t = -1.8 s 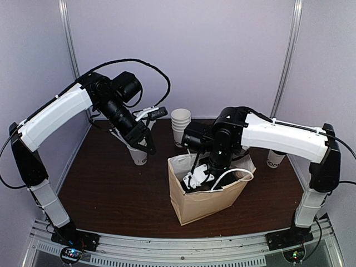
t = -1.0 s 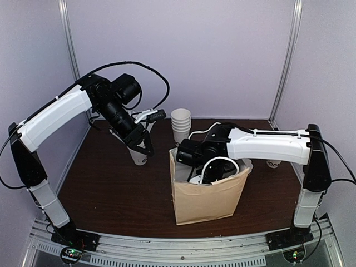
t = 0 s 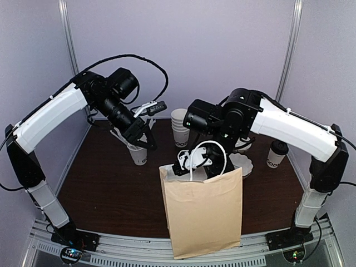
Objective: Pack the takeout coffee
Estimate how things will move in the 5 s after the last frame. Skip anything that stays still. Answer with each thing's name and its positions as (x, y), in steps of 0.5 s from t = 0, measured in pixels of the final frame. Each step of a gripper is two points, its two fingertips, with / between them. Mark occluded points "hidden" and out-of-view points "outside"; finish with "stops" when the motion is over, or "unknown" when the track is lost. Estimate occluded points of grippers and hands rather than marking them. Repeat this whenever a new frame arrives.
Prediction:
brown paper bag: (202, 209) (203, 209) (203, 209) (204, 200) (202, 190) (198, 185) (196, 184) (197, 184) (189, 177) (183, 169) (180, 163)
robot's left gripper: (152, 146)/(156, 149) (166, 158)/(169, 160) (173, 167)/(176, 168) (180, 166)/(180, 166) (173, 154)/(173, 154) (174, 148)/(177, 153) (186, 144)/(190, 148) (197, 137)/(199, 138) (193, 132)/(193, 132) (185, 128)/(186, 128) (178, 117)/(178, 117)
robot's right gripper: (211, 187)/(202, 164) (211, 181)/(203, 161) (211, 180)/(203, 161) (215, 163)/(210, 145) (235, 132)/(234, 112) (246, 148)/(243, 126) (241, 181)/(227, 158) (209, 186)/(201, 170) (223, 183)/(214, 160) (214, 187)/(204, 163) (183, 169)/(182, 150)

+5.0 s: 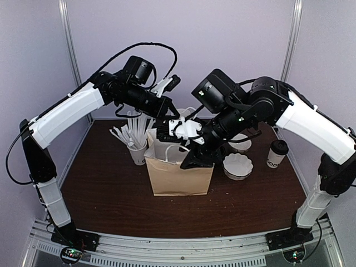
brown paper bag: (180, 163) (176, 155) (171, 148) (168, 143) (167, 154) (167, 160) (161, 170) (161, 170) (163, 165) (169, 153) (176, 153)
robot's left gripper: (178, 117)/(178, 117) (176, 116)/(181, 117) (176, 108)/(176, 108) (170, 80)/(170, 80) (168, 94)/(168, 94) (164, 105)/(164, 105) (150, 98)/(163, 105) (132, 122)/(144, 133) (145, 139)/(147, 142) (152, 127)/(152, 127) (156, 125)/(156, 125)
robot's right gripper: (182, 167)/(181, 151) (180, 151)/(180, 151) (178, 139)/(178, 139) (178, 106)/(178, 106) (175, 111)/(175, 111) (172, 122)/(172, 122) (184, 142)/(182, 108) (213, 158)/(208, 129) (204, 157)/(199, 133) (206, 137)/(200, 112) (238, 116)/(243, 98)

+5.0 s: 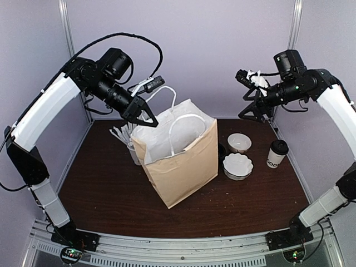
brown paper bag: (177, 154) (179, 173) (179, 173) (179, 173) (179, 173) (179, 173) (179, 173) (179, 173) (179, 173) (179, 173) (181, 175)
white coffee cup with black lid: (276, 154) (276, 154) (276, 154) (276, 154) (276, 154) (277, 155) (274, 145) (255, 123) (225, 115) (205, 131) (201, 149)
robot's left gripper: (157, 125)/(157, 125) (150, 129)/(164, 137) (141, 120)/(153, 130) (142, 121)/(154, 132) (143, 122)/(154, 133) (144, 124)/(156, 134) (145, 129)/(156, 139) (149, 135)/(158, 143) (157, 148)/(162, 153) (158, 137)/(166, 145) (141, 115)/(153, 126)
robot's right gripper: (239, 115)/(244, 99) (259, 123)/(271, 113) (271, 140)/(283, 131) (277, 145)/(288, 137) (274, 148)/(285, 142) (276, 150)/(285, 144) (280, 143)/(289, 138) (260, 114)/(267, 104) (244, 111)/(244, 96) (221, 136)/(220, 115) (206, 146)/(204, 125)

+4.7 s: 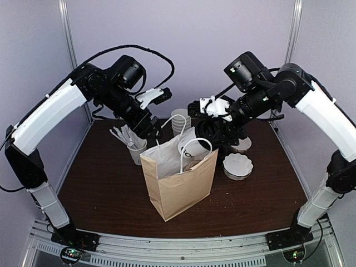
brown paper bag: (179, 173) (183, 178) (187, 182) (194, 187) (197, 190) (194, 189) (190, 187) (187, 182) (189, 181) (193, 182) (196, 183)
white coffee cup with black lid: (197, 140) (205, 157) (210, 171) (212, 174) (212, 175) (209, 172) (206, 169) (213, 167) (217, 172) (219, 172) (217, 165)
brown cardboard cup carrier: (183, 178) (186, 183) (189, 187) (194, 188) (196, 189) (195, 187) (195, 186) (194, 182) stops
robot's left gripper: (152, 126)/(162, 138) (136, 118)/(149, 127) (146, 128)/(158, 136) (155, 139)/(167, 145) (156, 138)/(169, 143) (149, 147)/(163, 158) (164, 156)/(180, 167) (179, 159)/(179, 159) (184, 148)/(195, 163) (162, 130)/(174, 140) (166, 138)/(177, 145)
robot's right gripper: (210, 143)/(209, 122) (215, 157)/(210, 134) (231, 175)/(221, 151) (231, 183)/(220, 162) (225, 178)/(214, 158) (219, 175)/(209, 155) (219, 173)/(209, 153) (228, 172)/(217, 151) (239, 191)/(225, 172) (234, 181)/(221, 163) (228, 173)/(217, 155)

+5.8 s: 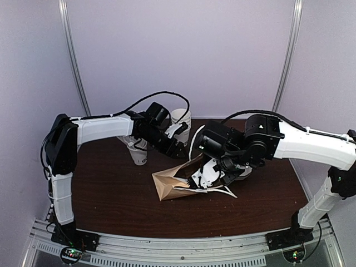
brown paper bag: (194, 176) (194, 178) (193, 179) (188, 177) (186, 175) (184, 173) (185, 174) (185, 174) stops
robot's left gripper: (178, 154)/(187, 158) (174, 134)/(183, 139) (175, 149)/(184, 154) (175, 155)/(184, 159) (157, 129)/(168, 134) (153, 141)/(169, 150) (159, 141)/(176, 151) (161, 151)/(178, 163) (158, 151)/(170, 168) (163, 146)/(176, 163) (169, 143)/(183, 158)
robot's right gripper: (221, 173)/(211, 155) (220, 174)/(208, 157) (220, 175)/(208, 157) (215, 170)/(204, 152) (211, 167)/(202, 149) (210, 169)/(202, 150) (210, 169)/(202, 150) (210, 169)/(202, 150) (213, 169)/(205, 150) stops

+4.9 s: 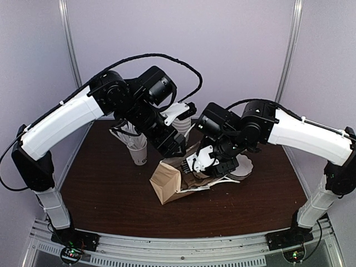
brown paper bag: (187, 175) (189, 178) (190, 177) (186, 174) (179, 169) (181, 169) (183, 170) (183, 171) (184, 170) (182, 168) (181, 166)
white coffee cup with black lid: (205, 166) (207, 164) hidden hidden hidden hidden hidden hidden (198, 166) hidden hidden
brown cardboard cup carrier: (193, 176) (195, 178) (188, 175) (185, 174) hidden hidden (186, 175) (186, 175) (186, 176) hidden hidden
robot's left gripper: (170, 141)/(184, 155) (164, 158)/(174, 176) (160, 161)/(166, 181) (161, 155)/(166, 176) (139, 133)/(149, 150) (156, 130)/(164, 145) (153, 107)/(166, 118) (170, 135)/(180, 146) (184, 147)/(191, 157) (190, 148)/(196, 156) (176, 122)/(186, 132)
robot's right gripper: (214, 171)/(207, 152) (217, 169)/(210, 149) (217, 174)/(208, 155) (208, 168)/(200, 150) (203, 167)/(195, 149) (204, 169)/(197, 151) (203, 168)/(195, 151) (201, 170)/(194, 152) (203, 172)/(195, 154) (206, 176)/(197, 158) (205, 171)/(197, 154)

